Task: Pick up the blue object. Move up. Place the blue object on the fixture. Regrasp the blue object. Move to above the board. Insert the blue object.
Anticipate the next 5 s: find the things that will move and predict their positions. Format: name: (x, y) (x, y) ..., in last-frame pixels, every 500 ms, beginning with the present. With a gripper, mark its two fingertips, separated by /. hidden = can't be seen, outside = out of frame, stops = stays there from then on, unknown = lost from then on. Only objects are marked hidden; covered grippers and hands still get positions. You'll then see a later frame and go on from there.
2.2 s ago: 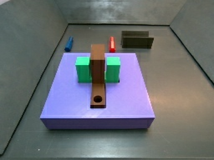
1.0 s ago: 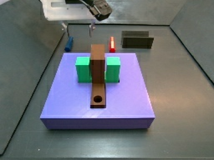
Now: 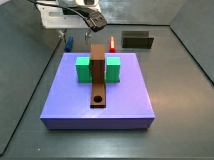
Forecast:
blue peg: (69, 44) (69, 44) (72, 43) (73, 43) (71, 43) (71, 41) (75, 34) (80, 26) (91, 21) (102, 15) (112, 16)
gripper: (86, 43)/(65, 44) (83, 47)/(63, 47) (77, 47)/(68, 48) (76, 48)/(67, 48) (75, 47)/(66, 47) (76, 47)/(66, 47) (73, 35)/(63, 35) (84, 28)/(75, 28) (96, 21)/(86, 22) (107, 14)/(96, 15) (118, 14)/(107, 15)

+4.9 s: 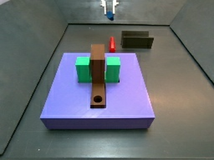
blue peg: (110, 16) (119, 17) (129, 22) (136, 29) (141, 31) (141, 31) (141, 32) (141, 33) (141, 33) stops
gripper: (115, 14)/(105, 15) (125, 15)/(114, 16) (135, 19)/(124, 21) (142, 27)/(132, 29) (147, 29)/(137, 31) (147, 29)/(137, 31) (147, 29)/(137, 31) (147, 30)/(137, 32) (147, 30)/(137, 32) stops

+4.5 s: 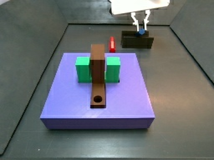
blue peg: (140, 32) (140, 32) (139, 32) (139, 33) (138, 33) (137, 33) stops
gripper: (147, 30)/(137, 32) (146, 29)/(136, 31) (145, 30)/(135, 32) (145, 31)/(135, 33) (143, 29)/(133, 31) (142, 31)/(133, 32) (148, 29)/(126, 32) (151, 23)/(128, 26) (158, 24)/(134, 27) (159, 26)/(134, 26) (159, 24)/(134, 22)

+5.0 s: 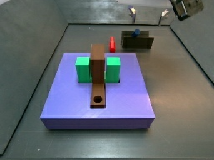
blue peg: (136, 33) (136, 33) (136, 33) (136, 33) (136, 33) (136, 33) (137, 33) (139, 33) (139, 33) (140, 33) (140, 24)
gripper: (159, 24)/(134, 22) (152, 27)/(129, 25) (151, 23)/(128, 25) (150, 28)/(128, 30) (148, 31)/(127, 32) (147, 31)/(127, 33) (146, 32)/(126, 33) (140, 33)/(131, 34) (141, 33)/(132, 33) (142, 33)/(133, 34) (143, 32)/(134, 32)

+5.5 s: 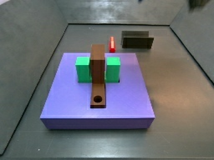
blue peg: (142, 0) hidden hidden hidden hidden (101, 0) (91, 27) (96, 49) (100, 71) (98, 79) (97, 82)
gripper: outside outside outside outside outside outside (104, 14)/(78, 13) (103, 51)/(79, 53) (111, 66)/(89, 69) (108, 72)/(87, 74) (106, 74)/(85, 75)

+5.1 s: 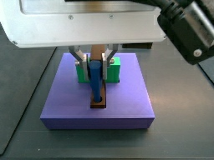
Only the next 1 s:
blue peg: (96, 82) (97, 86) (98, 90)
gripper: (105, 75)/(85, 76) (105, 83)/(86, 84) (106, 85)/(87, 85)

